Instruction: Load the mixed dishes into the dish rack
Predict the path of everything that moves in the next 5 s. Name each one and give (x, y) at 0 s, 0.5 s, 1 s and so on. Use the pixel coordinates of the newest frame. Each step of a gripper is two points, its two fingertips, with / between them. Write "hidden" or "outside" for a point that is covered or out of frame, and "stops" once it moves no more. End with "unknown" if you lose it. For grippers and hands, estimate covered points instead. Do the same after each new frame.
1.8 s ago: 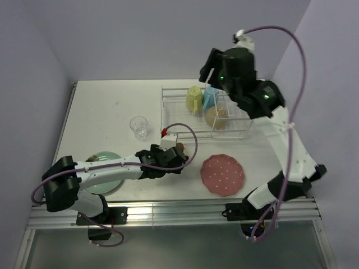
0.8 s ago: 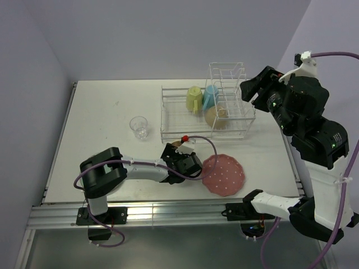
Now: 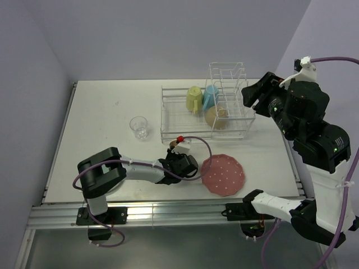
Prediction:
cream cup with brown band: (177, 150) (175, 139) (173, 129) (171, 119) (173, 115) (175, 111) (176, 106) (175, 103) hidden hidden (176, 104)
robot's left gripper: (170, 155)/(172, 155) (171, 158)/(171, 158) (155, 140)/(155, 140) (163, 125)/(164, 125) (163, 124)/(163, 125) (134, 133)/(150, 130) (125, 153)/(142, 145) (127, 158)/(143, 149) (127, 162)/(141, 153) (131, 165)/(145, 155) (128, 155)/(145, 146)
robot's right gripper: (244, 89)/(260, 95) (233, 94)/(249, 99) (196, 102)/(210, 113) (174, 99)/(182, 114) (166, 104)/(174, 116) (165, 100)/(178, 106) (171, 98)/(187, 96) (167, 98)/(181, 95) (167, 98)/(180, 96) (168, 102)/(185, 100) (169, 92)/(190, 91)

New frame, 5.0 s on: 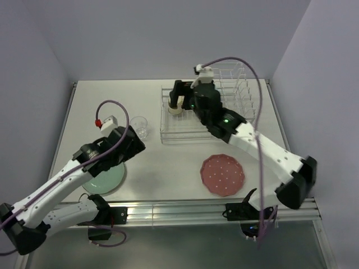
clear drinking glass: (139, 128) (139, 128) (138, 127) (131, 110) (131, 99) (140, 106) (146, 107) (147, 110) (146, 112) (147, 114) (150, 118)
robot's left gripper: (127, 154)/(143, 144) (121, 133)/(133, 124) (128, 136)/(138, 129) (123, 120)/(124, 119) (140, 108)/(140, 107) (145, 110)/(144, 109) (153, 111)/(152, 110) (155, 114)/(154, 113) (154, 116)/(153, 115) (154, 115)/(153, 114) (155, 126)/(155, 115)
robot's right gripper: (172, 93)/(192, 92) (216, 110)/(237, 111) (225, 114)/(246, 116) (197, 105)/(218, 107) (176, 108)/(185, 114) (167, 102)/(170, 111) (159, 102)/(160, 112) (155, 104)/(157, 114) (152, 104)/(154, 114) (151, 101)/(153, 111) (150, 104)/(153, 114)

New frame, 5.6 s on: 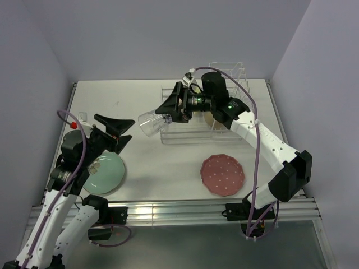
clear drinking glass: (155, 122) (165, 117) (175, 111) (180, 113) (181, 117) stops
robot's left gripper: (130, 135)/(133, 121) (125, 151)/(129, 134) (134, 159)/(139, 142) (135, 160)/(141, 144) (137, 166)/(145, 150) (142, 166)/(153, 151) (153, 175)/(167, 164) (165, 171)/(180, 162) (170, 173)/(187, 166) (180, 176)/(197, 172) (188, 175)/(203, 174)
robot's right gripper: (156, 111)/(164, 119) (165, 97)/(178, 100) (174, 103)/(189, 102) (174, 115)/(188, 112) (174, 119)/(189, 116) (175, 123)/(192, 119) (178, 106)/(198, 104) (195, 115)/(217, 114) (201, 123)/(222, 124) (211, 135)/(232, 139) (214, 136)/(234, 140)

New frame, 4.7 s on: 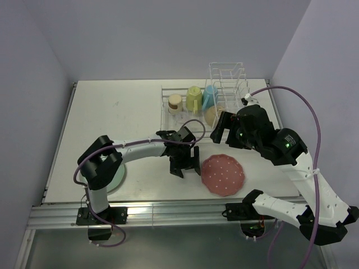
pink polka-dot plate: (223, 175) (224, 175) (226, 176) (225, 177) (204, 178) (184, 177) (171, 175) (168, 178) (168, 180) stops
robot's left gripper: (183, 177)/(200, 174) (189, 175)/(203, 174) (198, 175)/(209, 175) (208, 176)/(208, 176) (186, 177)/(186, 177) (164, 171)/(164, 171) (149, 169)/(149, 169) (148, 168)/(148, 168) (148, 169)/(148, 169) (149, 169)/(149, 169) (151, 168)/(151, 168)
robot's right gripper: (212, 135)/(233, 139) (216, 136)/(236, 141) (221, 138)/(241, 142) (225, 138)/(246, 143) (219, 140)/(240, 143) (204, 143)/(223, 143) (187, 141)/(205, 142) (189, 146)/(204, 140) (185, 154)/(193, 143) (179, 168)/(183, 158) (175, 172)/(177, 167)

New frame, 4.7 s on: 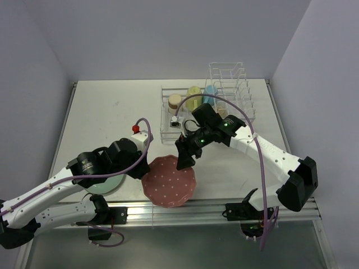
pink polka-dot plate: (169, 181) (169, 183) (174, 161) (188, 113) (209, 73) (221, 70) (228, 74) (234, 78) (235, 81) (235, 83) (235, 85)
robot's left gripper: (149, 169)/(149, 169) (151, 169)/(151, 169) (138, 151)/(157, 156) (132, 148)/(150, 148) (130, 162)/(147, 163) (137, 159)/(155, 162) (138, 160)/(156, 164) (138, 160)/(156, 164) (139, 159)/(157, 163) (138, 158)/(156, 161) (137, 156)/(156, 158)
robot's right gripper: (177, 169)/(181, 160) (175, 173)/(176, 170) (182, 167)/(182, 162) (192, 108)/(193, 101) (218, 71)/(219, 65) (230, 66)/(231, 60) (247, 71)/(249, 65) (245, 75)/(246, 69) (243, 77)/(244, 71) (242, 79)/(243, 73) (241, 80)/(242, 74)

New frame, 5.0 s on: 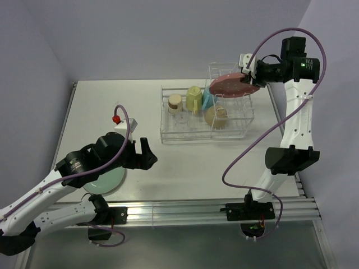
green floral plate: (102, 173) (102, 173) (102, 173) (102, 173) (102, 173) (102, 173) (102, 173) (102, 173) (102, 173) (102, 173) (97, 183)
robot's left gripper: (137, 156)/(156, 158) (140, 152)/(159, 154) (142, 149)/(161, 151) (142, 147)/(160, 148) (140, 145)/(159, 146) (135, 142)/(154, 140) (99, 150)/(116, 137) (95, 158)/(104, 143) (97, 157)/(104, 144) (96, 165)/(104, 154) (101, 168)/(101, 168)
robot's right gripper: (241, 81)/(242, 75) (239, 84)/(243, 69) (235, 84)/(241, 62) (236, 77)/(243, 54) (236, 70)/(243, 47) (226, 77)/(233, 53) (171, 114)/(173, 87) (158, 154)/(165, 131) (169, 158)/(178, 138) (173, 159)/(182, 138) (172, 157)/(182, 136)

